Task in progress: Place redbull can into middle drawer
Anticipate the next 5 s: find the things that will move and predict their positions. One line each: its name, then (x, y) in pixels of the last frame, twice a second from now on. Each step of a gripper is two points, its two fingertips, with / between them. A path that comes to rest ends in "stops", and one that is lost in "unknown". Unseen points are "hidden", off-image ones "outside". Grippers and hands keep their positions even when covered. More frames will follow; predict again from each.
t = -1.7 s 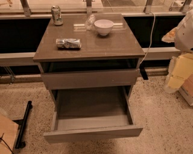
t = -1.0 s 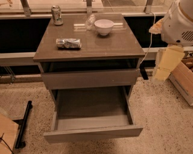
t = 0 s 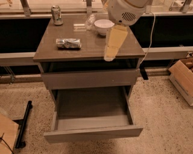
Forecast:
robot gripper with yellow fingers: (109, 59)/(104, 8) (100, 56)/(97, 9) (90, 53)/(89, 10) (81, 53)/(81, 17) (76, 57)/(76, 27) (72, 59)/(75, 32) (70, 58)/(74, 32) (68, 55)/(73, 33) (67, 52)/(71, 37) (67, 52)/(70, 40) (68, 51)/(70, 40)

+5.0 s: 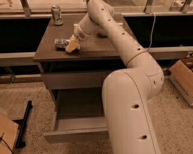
dented silver Red Bull can: (67, 45) (74, 46) (82, 47) (87, 56) (88, 80) (89, 92) (92, 97) (94, 99) (94, 101) (95, 103) (96, 106)
robot gripper with yellow fingers: (68, 51)/(70, 40) (76, 53)/(78, 41) (84, 55)/(86, 42) (89, 65)/(91, 51) (89, 89)/(92, 75) (91, 101)/(93, 88) (93, 105)/(96, 93) (95, 106)/(98, 95) (96, 108)/(99, 98) (96, 111)/(99, 101) (96, 113)/(100, 103)

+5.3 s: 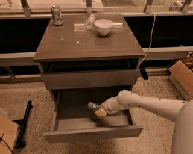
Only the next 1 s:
dented silver Red Bull can: (96, 108) (98, 112) (99, 115)
robot gripper with yellow fingers: (97, 115)/(100, 106) (98, 118)/(102, 109) (98, 121)/(104, 109)

